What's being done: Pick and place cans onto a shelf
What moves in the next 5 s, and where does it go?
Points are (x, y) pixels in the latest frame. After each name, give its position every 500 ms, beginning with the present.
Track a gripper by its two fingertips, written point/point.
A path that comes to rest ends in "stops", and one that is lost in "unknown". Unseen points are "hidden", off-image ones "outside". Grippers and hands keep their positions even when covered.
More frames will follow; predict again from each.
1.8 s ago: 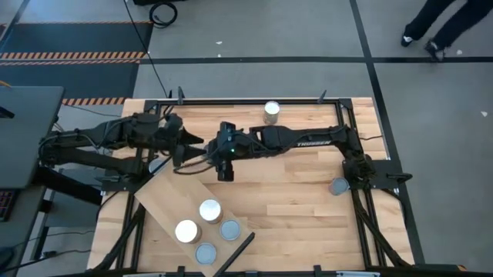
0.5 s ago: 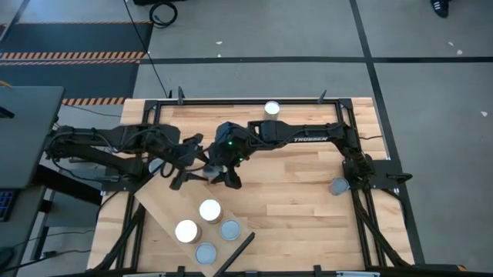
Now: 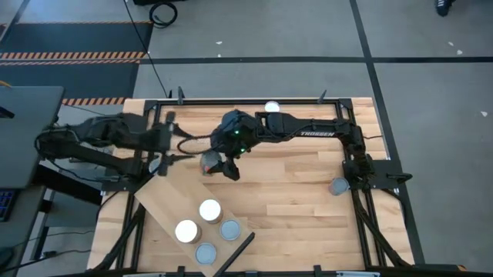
orange and teal labelled can: (210, 162) (206, 161) (204, 161) (189, 168) (173, 183) (163, 199) (163, 203) (163, 207) (163, 208) (162, 209) (161, 212)
robot's left gripper: (199, 141)/(196, 158) (207, 152)/(200, 173) (211, 152)/(206, 168) (196, 158)/(191, 173) (177, 180)/(171, 194) (168, 198)/(161, 211) (165, 205)/(160, 216) (168, 200)/(166, 213) (169, 198)/(167, 214) (165, 200)/(160, 216) (164, 204)/(159, 220)
robot's right gripper: (208, 171)/(207, 156) (207, 164)/(207, 153) (204, 164)/(203, 151) (208, 157)/(207, 145) (203, 159)/(206, 145) (201, 160)/(206, 146) (201, 158)/(207, 143) (201, 163)/(208, 147) (201, 170)/(207, 154) stops

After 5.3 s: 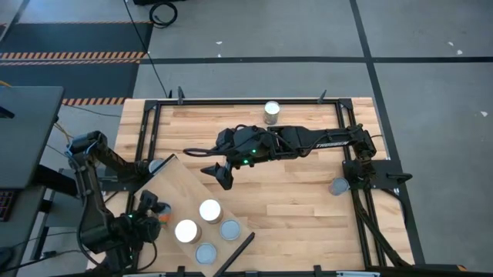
orange and teal labelled can: (161, 214) (166, 211) (170, 205) (172, 206) (170, 207) (169, 209) (170, 211) stops
robot's left gripper: (164, 206)/(159, 223) (168, 204)/(163, 218) (175, 196)/(172, 209) (172, 196)/(168, 211) (170, 196)/(164, 214) (170, 200)/(164, 219) (166, 203)/(159, 222) (167, 204)/(160, 224) (167, 206)/(161, 223) (168, 209)/(161, 227) (167, 210)/(160, 228)
robot's right gripper: (201, 171)/(207, 154) (202, 172)/(208, 155) (215, 188)/(220, 169) stops

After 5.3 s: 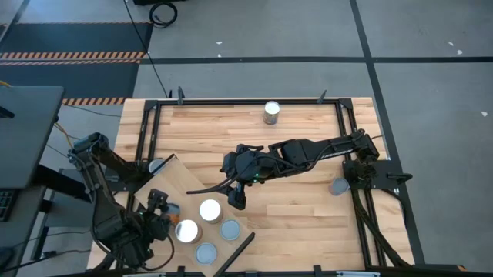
robot's left gripper: (167, 207)/(160, 226) (167, 209)/(160, 225) (165, 206)/(158, 224) (164, 207)/(156, 225) (163, 206)/(155, 224) (161, 200)/(154, 219) (167, 195)/(162, 214) (170, 189)/(164, 207) (176, 179)/(175, 186) (175, 189)/(175, 193) (173, 194)/(173, 198)

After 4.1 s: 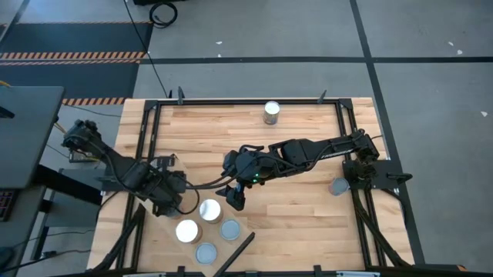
red labelled can with grey lid: (338, 186) (338, 186) (338, 186) (338, 186) (338, 186) (338, 186) (338, 186) (338, 186) (339, 188) (338, 186) (307, 173)
robot's left gripper: (176, 183)/(176, 188) (175, 190)/(175, 194) (173, 194)/(172, 198) (174, 195)/(174, 199) (176, 190)/(175, 195) (177, 202)/(176, 207) (184, 188)/(183, 193) (202, 159)/(203, 164) (204, 150)/(205, 154) (204, 156)/(205, 161) (201, 157)/(202, 162)
robot's right gripper: (216, 194)/(222, 176) (216, 191)/(222, 174) (216, 191)/(222, 174) (216, 191)/(222, 174) (235, 194)/(241, 178) (275, 182)/(287, 168) (314, 184)/(331, 174) (327, 191)/(336, 175) (334, 196)/(342, 180) (339, 196)/(343, 180) (303, 183)/(311, 172)

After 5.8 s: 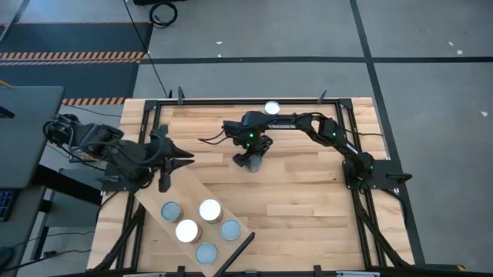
red labelled can with grey lid: (253, 162) (246, 163) (244, 163) (244, 163) (239, 164) (234, 164) (229, 165) (229, 165) hidden hidden (212, 162)
robot's left gripper: (194, 156)/(194, 161) (188, 150)/(189, 155) (188, 140)/(192, 152) (190, 136)/(194, 148) (182, 133)/(189, 143) (198, 142)/(203, 152) (223, 154)/(225, 171) (229, 154)/(229, 172) (231, 156)/(232, 173) (231, 158)/(232, 171) (221, 153)/(219, 168)
robot's right gripper: (248, 167)/(259, 159) (234, 165)/(247, 156) (248, 142)/(256, 126) (256, 157)/(258, 140) (239, 164)/(241, 147) (255, 148)/(263, 131) (282, 149)/(294, 134) (286, 153)/(298, 138) stops

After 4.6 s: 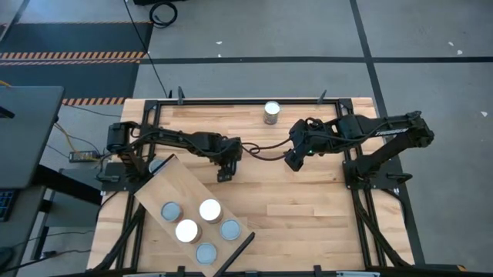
red labelled can with grey lid: hidden (212, 162) (186, 182) (190, 193) stops
robot's left gripper: (230, 157)/(231, 170) (215, 154)/(213, 169) (191, 177)/(182, 192) (195, 185)/(184, 200) (199, 186)/(187, 203) (199, 185)/(187, 202) (199, 184)/(186, 201) (192, 180)/(181, 199) (181, 152)/(176, 175) (199, 112)/(207, 132) (200, 79)/(213, 95)
robot's right gripper: (284, 154)/(296, 139) (283, 154)/(294, 139) (282, 157)/(293, 140) (278, 161)/(289, 145) (275, 168)/(285, 151) (274, 170)/(285, 154) (269, 169)/(279, 153) (264, 156)/(275, 141) (266, 120)/(282, 113) (267, 111)/(276, 97) (267, 116)/(271, 100)

